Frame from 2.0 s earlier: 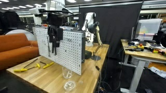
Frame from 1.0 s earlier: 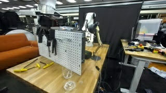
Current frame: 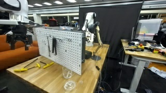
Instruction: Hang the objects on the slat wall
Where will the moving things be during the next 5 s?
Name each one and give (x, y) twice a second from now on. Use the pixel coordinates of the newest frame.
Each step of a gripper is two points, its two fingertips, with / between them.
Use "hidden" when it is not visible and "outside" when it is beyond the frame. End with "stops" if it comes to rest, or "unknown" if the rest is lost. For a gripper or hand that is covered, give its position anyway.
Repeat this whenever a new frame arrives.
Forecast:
gripper: (27, 50)/(14, 50) (27, 50)/(14, 50) (21, 49)/(7, 49) (19, 47)/(6, 47) (20, 47)/(7, 47) (19, 47)/(6, 48) (24, 48)/(13, 50) (24, 48)/(13, 50) (24, 50)/(13, 51) (25, 56)/(14, 57) (26, 59)/(16, 60)

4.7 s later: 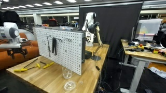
large yellow T-handle hex key: (25, 67) (25, 67) (25, 67) (25, 67) (25, 67) (25, 67) (25, 67) (25, 66) (25, 64) (25, 62) (25, 59)
gripper: (25, 58)/(15, 58) (26, 59)/(16, 60) (26, 59)/(16, 60) (27, 62)/(17, 62) (27, 64)/(18, 65) (28, 65)/(19, 66) (28, 66)/(21, 67) (28, 66)/(25, 67) (27, 67)/(26, 67) (28, 65)/(27, 66) (27, 57)/(26, 58)

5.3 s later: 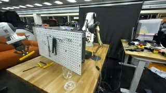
large yellow T-handle hex key: (26, 56) (27, 56) (25, 55) (26, 52) (27, 49) (28, 45) (28, 40) (28, 40) (30, 37) (33, 35) (34, 34)
gripper: (28, 56)/(27, 56) (28, 56)/(27, 57) (25, 56)/(24, 57) (27, 49)/(27, 50) (27, 49)/(27, 50) (30, 46)/(29, 46) (29, 39)/(29, 39) (30, 39)/(30, 39) (30, 37)/(31, 37) (32, 31)/(33, 31) (34, 32)/(34, 31)

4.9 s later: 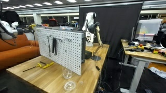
large yellow T-handle hex key: (33, 34) (34, 35) (36, 37) (36, 37) (37, 37) (37, 38) stops
gripper: (34, 31)/(34, 31) (34, 33)/(35, 33) (37, 35)/(37, 35) (37, 36)/(37, 36) (37, 36)/(38, 36) (38, 34)/(39, 35) (35, 34)/(37, 35) (25, 36)/(25, 38) (25, 36)/(24, 39) (25, 36)/(25, 39) (34, 40)/(33, 42)

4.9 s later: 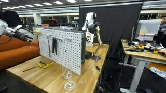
gripper: (33, 39)/(31, 41) (33, 42)/(32, 44) (32, 42)/(31, 44) (32, 42)/(31, 44) (36, 46)/(36, 48) (36, 49)/(37, 49) (36, 49)/(37, 49) (40, 51)/(39, 52) (38, 54)/(37, 54) (35, 57)/(36, 58) (36, 60)/(37, 60)

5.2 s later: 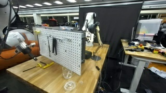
smaller yellow T-handle hex key: (34, 67) (34, 67) (34, 67) (34, 67) (34, 67) (34, 67) (34, 67) (34, 67) (34, 67) (34, 62) (33, 59)
gripper: (36, 60)/(37, 60) (35, 61)/(36, 61) (33, 64)/(35, 65) (34, 65)/(36, 66) (34, 65)/(36, 67) (35, 65)/(36, 68) (35, 65)/(36, 68) (35, 66)/(36, 67) (36, 66)/(36, 66) (38, 62)/(38, 62) (35, 57)/(35, 57)

